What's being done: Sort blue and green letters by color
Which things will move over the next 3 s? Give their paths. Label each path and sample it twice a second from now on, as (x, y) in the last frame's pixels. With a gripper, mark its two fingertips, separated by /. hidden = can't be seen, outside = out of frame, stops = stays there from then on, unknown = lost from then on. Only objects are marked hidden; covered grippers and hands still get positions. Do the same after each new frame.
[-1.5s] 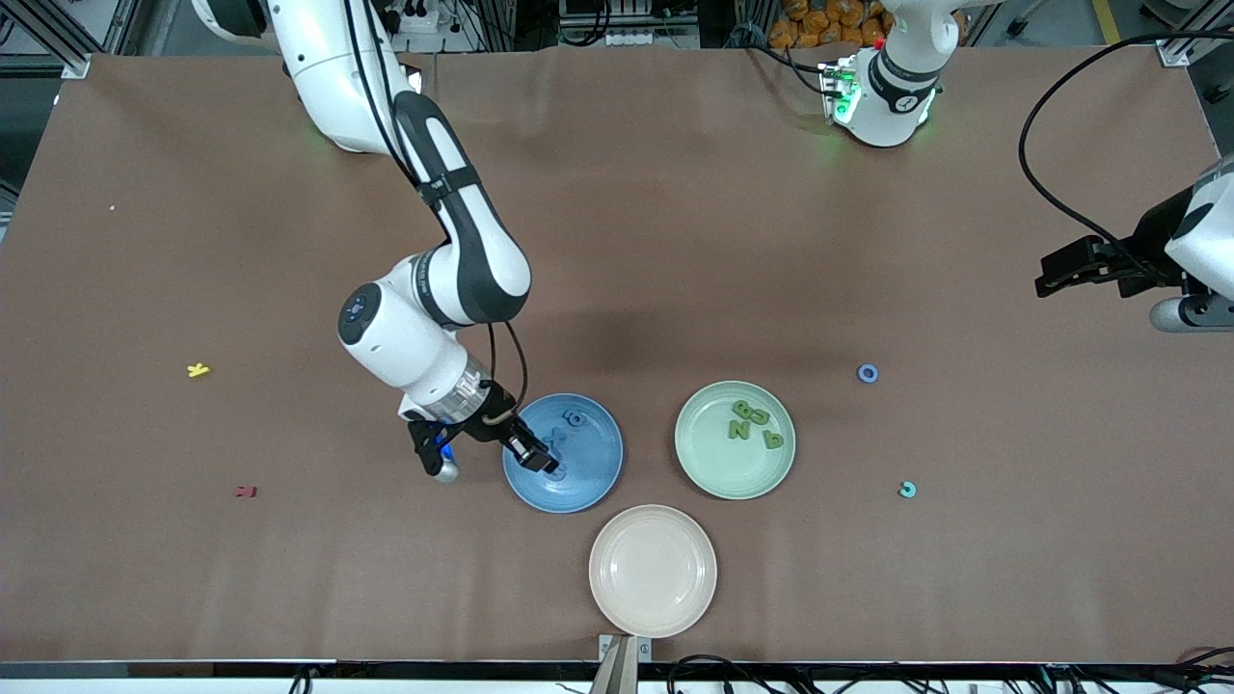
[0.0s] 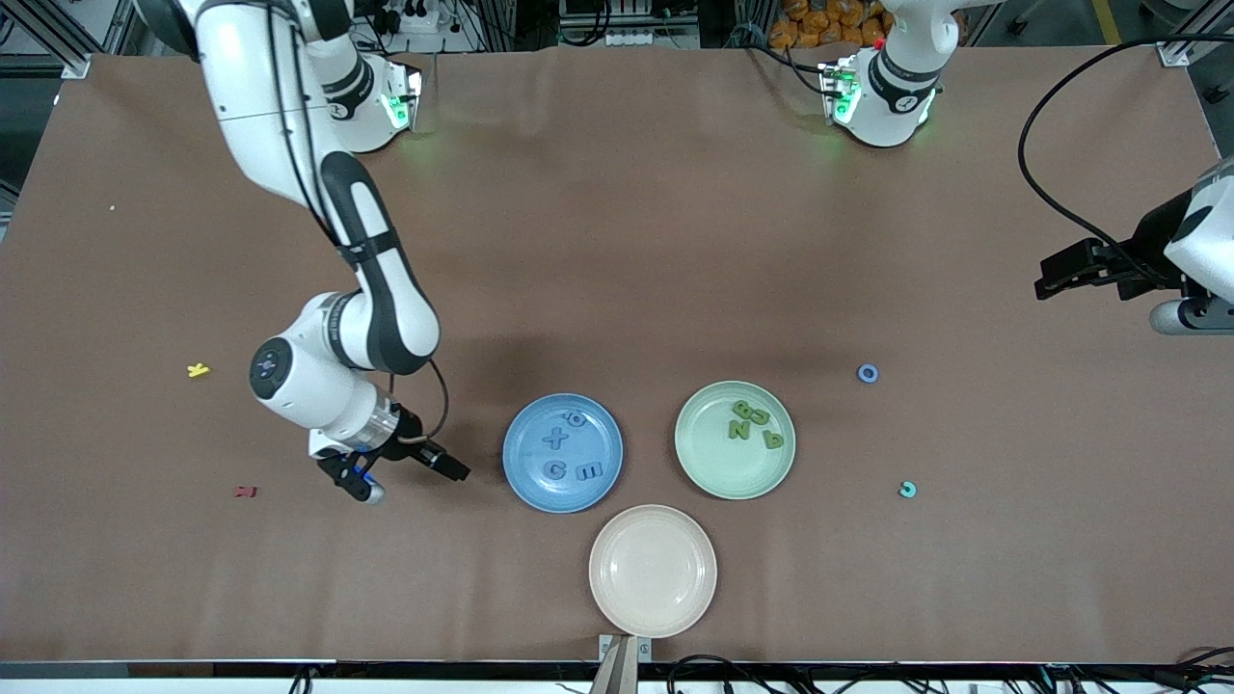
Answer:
robot's right gripper: (432, 449)/(466, 474) (367, 429)/(408, 446) (254, 378)/(309, 389) (179, 324)/(245, 323) (102, 284)/(177, 281) (68, 278)/(149, 276) (56, 271)/(137, 270)

